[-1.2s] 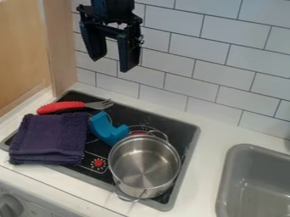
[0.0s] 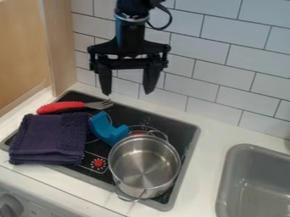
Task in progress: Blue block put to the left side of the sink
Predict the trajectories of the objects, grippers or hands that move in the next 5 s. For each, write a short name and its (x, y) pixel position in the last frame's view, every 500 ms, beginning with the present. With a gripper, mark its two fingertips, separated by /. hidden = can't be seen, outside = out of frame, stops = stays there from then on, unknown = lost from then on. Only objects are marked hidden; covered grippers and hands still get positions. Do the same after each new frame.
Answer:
blue arch block: (108, 130) (108, 130) (108, 130) (108, 130) (108, 130) (109, 130) (112, 130) (115, 128) (142, 109) (179, 103) (217, 108)
black robot gripper: (107, 95)/(148, 94) (120, 105)/(154, 95) (122, 120)/(155, 108) (116, 130)/(147, 116) (109, 137)/(139, 123) (107, 145)/(137, 131) (108, 148)/(133, 136) (105, 144)/(129, 136) (130, 122)/(155, 119) (165, 116)/(191, 116) (201, 121)/(229, 123)

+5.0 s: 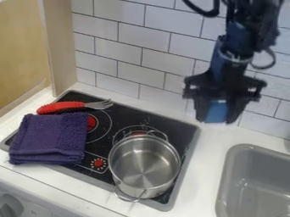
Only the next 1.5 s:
blue arch block: (217, 108) (217, 132) (220, 144) (221, 148)
black robot gripper: (201, 121)/(229, 123) (200, 143)/(227, 148) (204, 153)/(230, 159) (205, 156)/(230, 163)

